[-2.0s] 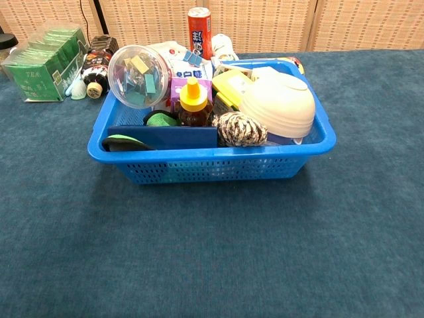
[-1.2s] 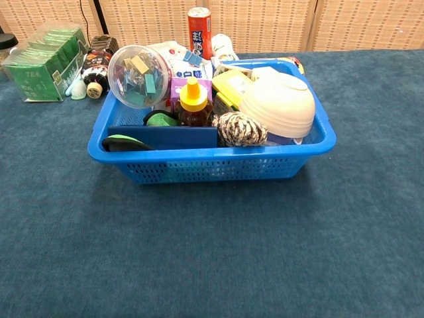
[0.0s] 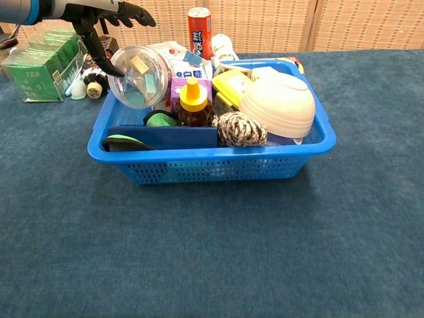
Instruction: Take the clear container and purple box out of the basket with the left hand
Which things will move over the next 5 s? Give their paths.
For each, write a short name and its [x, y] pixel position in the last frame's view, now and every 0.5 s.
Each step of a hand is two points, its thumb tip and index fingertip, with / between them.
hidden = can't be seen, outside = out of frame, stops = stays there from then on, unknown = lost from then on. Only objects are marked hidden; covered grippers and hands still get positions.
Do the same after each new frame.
clear round container of binder clips: [140, 76] [140, 76] [140, 76] [138, 76] [129, 44] [66, 69] [35, 121] [48, 126] stops
left robot hand: [123, 75]/[155, 25] [132, 85]/[161, 39] [130, 82]/[158, 37] [126, 80]/[156, 28] [116, 50]/[141, 7] [49, 72]/[82, 38] [16, 122]/[51, 94] [16, 121]/[49, 87] [17, 88]/[48, 44] [60, 74]/[98, 14] [125, 88]/[164, 32]

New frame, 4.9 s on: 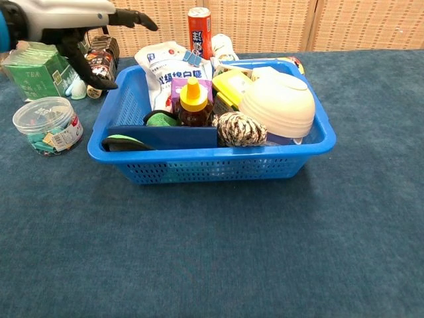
purple box: [191, 97] [191, 97] [191, 97] [191, 97] [192, 97] [193, 90] [182, 69] [137, 49] [59, 54] [33, 87] [36, 95]
honey bottle with yellow cap: [194, 111] [194, 111] [194, 111] [195, 111] [198, 109] [199, 103] [198, 100] stops
left robot hand: [117, 86]/[157, 29] [154, 97]/[191, 43] [169, 114]/[201, 54] [178, 117]/[216, 57] [181, 117]/[217, 54] [179, 101]/[205, 68] [174, 78]/[192, 45] [131, 57]/[144, 23] [52, 62]/[64, 27] [26, 95]/[38, 63] [26, 101]/[50, 50]

